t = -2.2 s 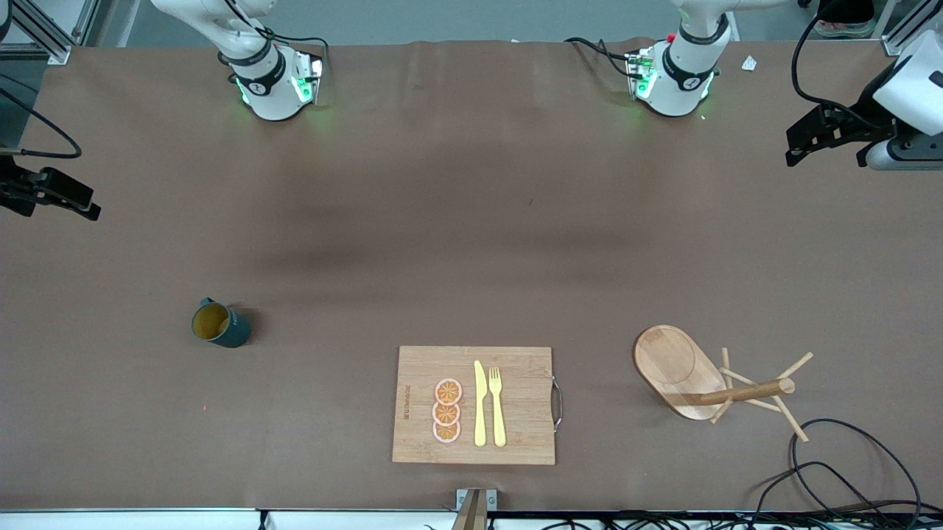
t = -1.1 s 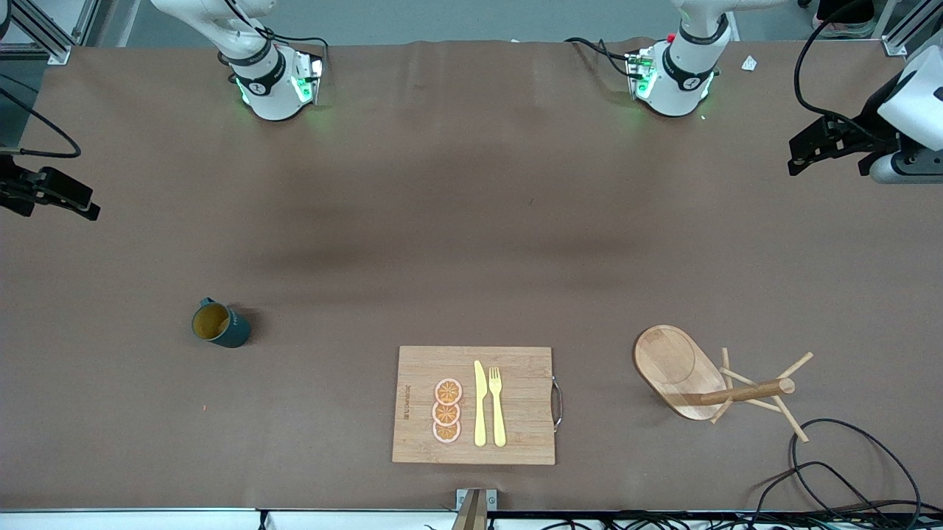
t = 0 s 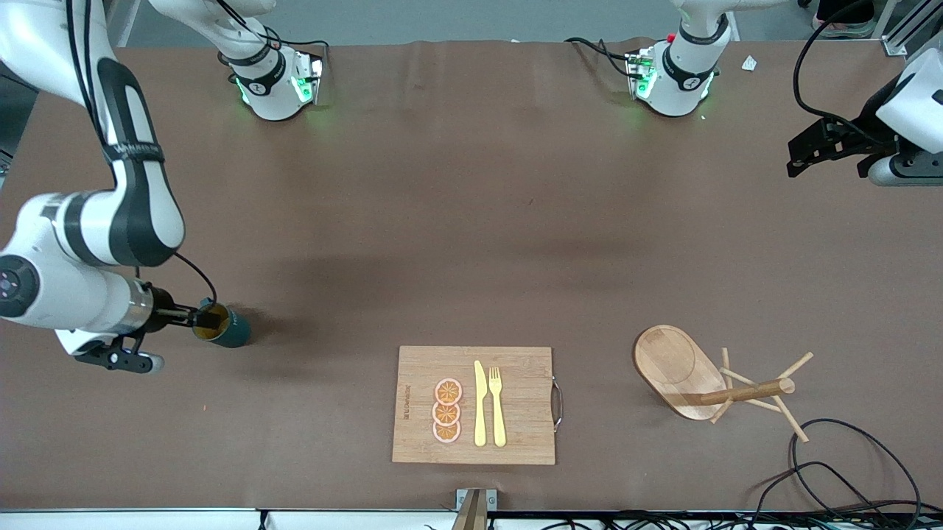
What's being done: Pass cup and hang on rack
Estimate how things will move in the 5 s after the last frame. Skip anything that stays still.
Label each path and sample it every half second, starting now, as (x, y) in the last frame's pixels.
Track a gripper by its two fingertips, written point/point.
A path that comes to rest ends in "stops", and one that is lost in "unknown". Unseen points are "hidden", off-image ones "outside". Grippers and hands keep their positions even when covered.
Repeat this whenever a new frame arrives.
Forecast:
dark teal cup: (221, 324) (221, 324) (224, 324) (226, 327) (242, 328) (318, 313) (416, 287) (466, 277) stops
robot's left gripper: (791, 172)/(856, 172) (791, 172)/(856, 172) (791, 173)/(856, 173) (790, 178)/(855, 177) (786, 178)/(850, 179) (788, 180)/(852, 181) (788, 180)/(852, 181) (785, 180)/(848, 181) (784, 180)/(848, 181) (782, 176)/(845, 177) (710, 175)/(772, 175)
robot's right gripper: (170, 312)/(214, 320) (186, 327)/(223, 340) (208, 327)/(240, 338) (230, 330)/(235, 332) (240, 332)/(241, 333) (327, 311)/(329, 311) (430, 273)/(432, 274) (484, 271)/(486, 272) (482, 272)/(487, 273) (474, 273)/(501, 279) (410, 299)/(450, 315)

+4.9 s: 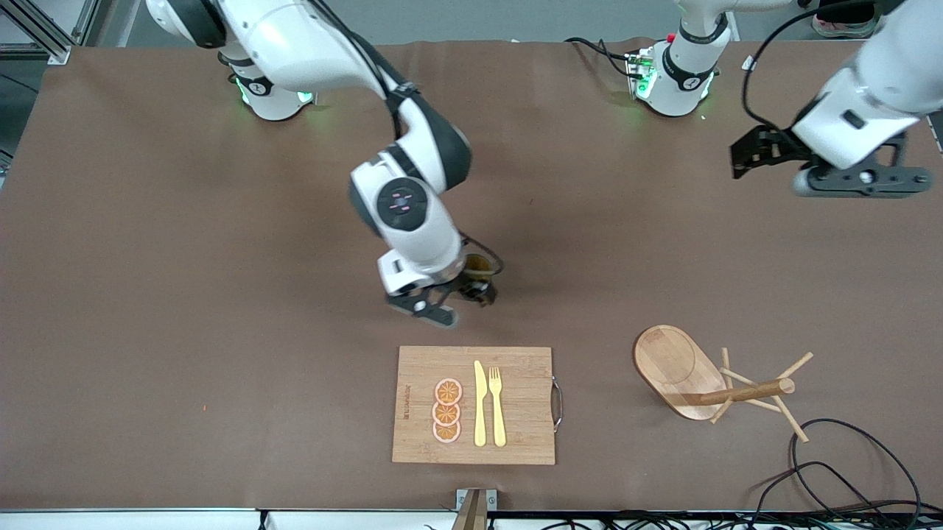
dark teal cup: (471, 277) (471, 277) (471, 277) (471, 277) (471, 277) (471, 277) (472, 277) (472, 276) (473, 276) (482, 283) (500, 298)
robot's left gripper: (738, 174)/(800, 175) (614, 209)/(669, 201) (492, 251)/(537, 234) (439, 265)/(477, 247) (438, 268)/(470, 250) (441, 277)/(469, 259) (442, 275)/(465, 261) (449, 272)/(469, 258) (457, 269)/(465, 264) (453, 272)/(460, 267) (470, 288)/(478, 282)
robot's right gripper: (443, 288)/(482, 301) (275, 327)/(321, 340) (142, 329)/(193, 336) (71, 295)/(124, 299) (39, 247)/(98, 250) (33, 227)/(94, 230) (28, 227)/(90, 230) (24, 225)/(87, 228) stops

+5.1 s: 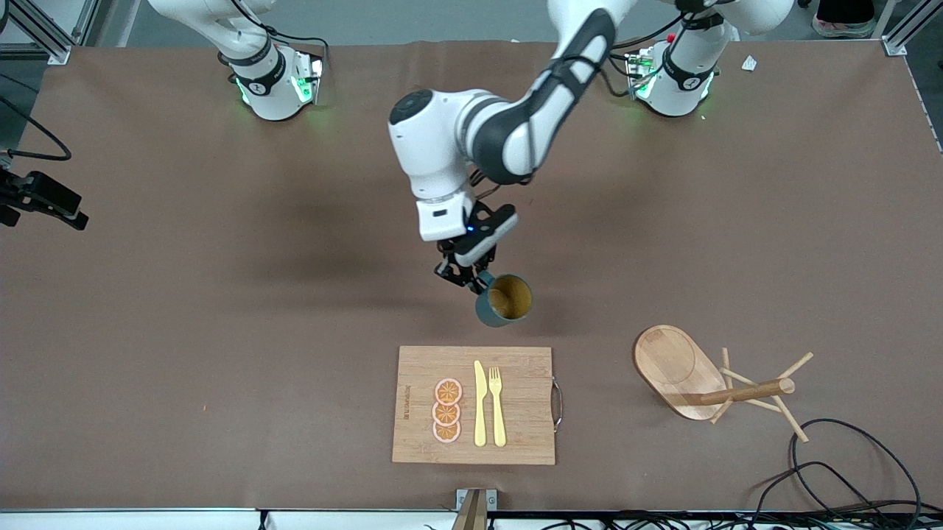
dark teal cup: (502, 300) (568, 319) (612, 332) (649, 344) (686, 356) (691, 359) (697, 362) (703, 365) (710, 367) (716, 370) (722, 372)
robot's left gripper: (476, 291)/(483, 284) (541, 309)/(547, 301) (573, 305)/(578, 294) (656, 317)/(658, 306) (689, 344)/(688, 333) (696, 350)/(694, 339) (705, 355)/(703, 344) (709, 357)/(707, 346) (718, 360)/(716, 350) (724, 363)/(721, 352) (730, 364)/(727, 354)

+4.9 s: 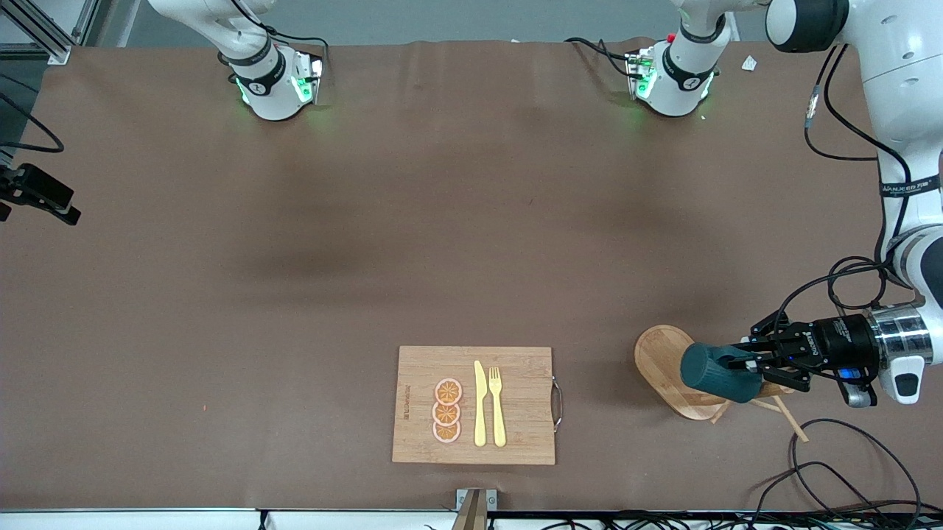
robot's left gripper: (728, 364)/(725, 353) (729, 365)/(727, 354) (732, 366)/(729, 355) (735, 371)/(729, 350) (758, 382)/(744, 336) (749, 337)/(760, 300) (762, 273)/(804, 251) (784, 239)/(843, 232) (802, 211)/(866, 206) (799, 154)/(863, 148) (792, 142)/(855, 136)

